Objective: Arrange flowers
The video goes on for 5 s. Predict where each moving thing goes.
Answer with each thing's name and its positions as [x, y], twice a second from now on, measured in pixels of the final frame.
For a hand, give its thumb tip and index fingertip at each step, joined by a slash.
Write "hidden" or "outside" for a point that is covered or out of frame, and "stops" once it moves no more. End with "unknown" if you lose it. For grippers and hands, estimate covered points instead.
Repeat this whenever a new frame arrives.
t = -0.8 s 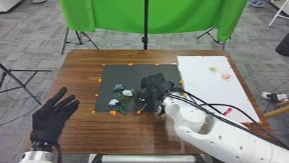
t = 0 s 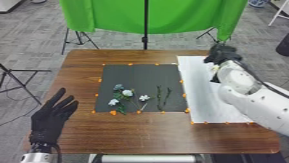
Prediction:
peach pink flower head: hidden hidden hidden [211, 76] [169, 76] [162, 88] stops
left robot hand: [49, 101]/[64, 89] [49, 101]/[63, 89] [48, 101]/[62, 89] [48, 100]/[62, 88] [49, 99]/[64, 87] [50, 99]/[66, 87] [51, 99]/[66, 87] [51, 100]/[66, 88] [52, 99]/[68, 87] stops
right robot hand: [214, 66]/[205, 61] [217, 70]/[209, 66] [219, 75]/[214, 71] [212, 78]/[208, 75] [172, 78]/[168, 74] [164, 91]/[161, 86] [169, 88]/[163, 84] [197, 73]/[188, 70] [213, 70]/[204, 67] [217, 73]/[211, 73] [217, 74]/[212, 72]

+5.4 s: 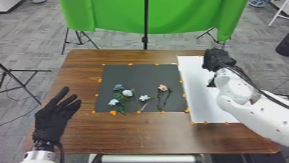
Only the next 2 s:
right robot hand: [210, 70]/[204, 67] [180, 94]/[175, 92] [176, 99]/[171, 97] [184, 81]/[176, 71] [196, 77]/[185, 64]

